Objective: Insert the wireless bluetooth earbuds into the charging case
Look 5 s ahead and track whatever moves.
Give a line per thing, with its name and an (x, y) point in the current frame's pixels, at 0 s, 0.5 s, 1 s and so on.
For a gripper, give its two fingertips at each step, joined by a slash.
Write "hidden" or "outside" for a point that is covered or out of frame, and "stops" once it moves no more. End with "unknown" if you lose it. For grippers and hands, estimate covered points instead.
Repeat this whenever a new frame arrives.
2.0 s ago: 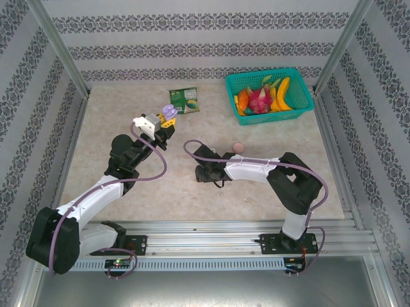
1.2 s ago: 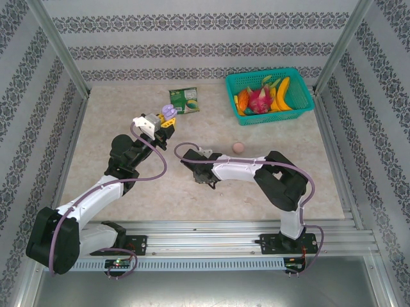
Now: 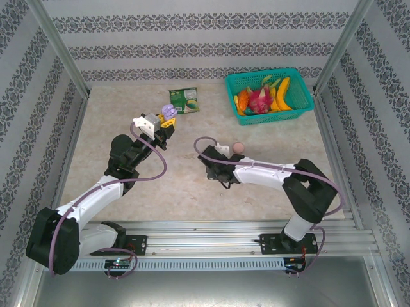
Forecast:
purple charging case: (169, 113) (169, 113) (182, 118) (201, 121) (204, 118) (206, 116) stops
robot's left gripper: (170, 115)/(174, 118) (171, 116)/(174, 118) (183, 121)/(186, 124) (202, 124)/(204, 128) (208, 121)/(210, 125) (208, 120)/(210, 124) (209, 120)/(211, 124) (209, 120)/(211, 124) (209, 120)/(211, 124) (209, 119)/(211, 122) (208, 117)/(210, 120)
robot's right gripper: (215, 170)/(219, 170) (228, 152)/(231, 153) (225, 125)/(229, 125) (213, 110)/(216, 111) (208, 111)/(211, 111) (207, 114)/(210, 114) (207, 114)/(210, 114) (208, 113)/(211, 113) (209, 114)/(211, 114) (210, 115)/(212, 115) (208, 121)/(215, 120)

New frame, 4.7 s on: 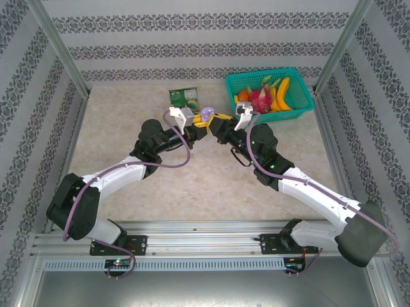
purple charging case: (208, 115) (207, 113) (208, 114) (208, 115) (209, 118) (210, 119) (211, 119) (212, 120) (212, 123) (211, 128) (213, 132)
robot's left gripper: (209, 119)/(211, 122) (208, 117)/(210, 120) (208, 116)/(210, 119) (209, 119)/(211, 122) (210, 122)/(212, 125) (211, 123)/(213, 126) (211, 123)/(213, 126) (211, 124)/(213, 127) (213, 127)/(215, 130) (213, 129)/(215, 132) (212, 136)/(215, 137)
robot's right gripper: (210, 117)/(214, 116) (208, 122)/(218, 121) (224, 117)/(235, 117) (225, 124)/(225, 124) (221, 119)/(222, 119) (214, 122)/(214, 122) (210, 124)/(210, 124) (222, 110)/(222, 110) (210, 102)/(211, 102) (212, 117)/(213, 117) (236, 132)/(238, 133)

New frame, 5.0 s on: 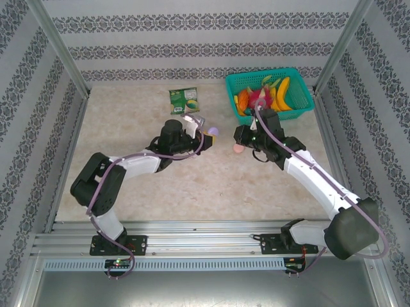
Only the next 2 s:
purple charging case: (213, 132) (211, 150) hidden (211, 152) (211, 152)
robot's left gripper: (212, 136)/(215, 137) (210, 156)/(213, 155) (200, 153)/(216, 150) (151, 133)/(174, 133) (121, 151)/(144, 153)
robot's right gripper: (236, 133)/(239, 133) (242, 146)/(248, 148) (239, 140)/(256, 147) (259, 140)/(281, 148) (281, 139)/(304, 147)

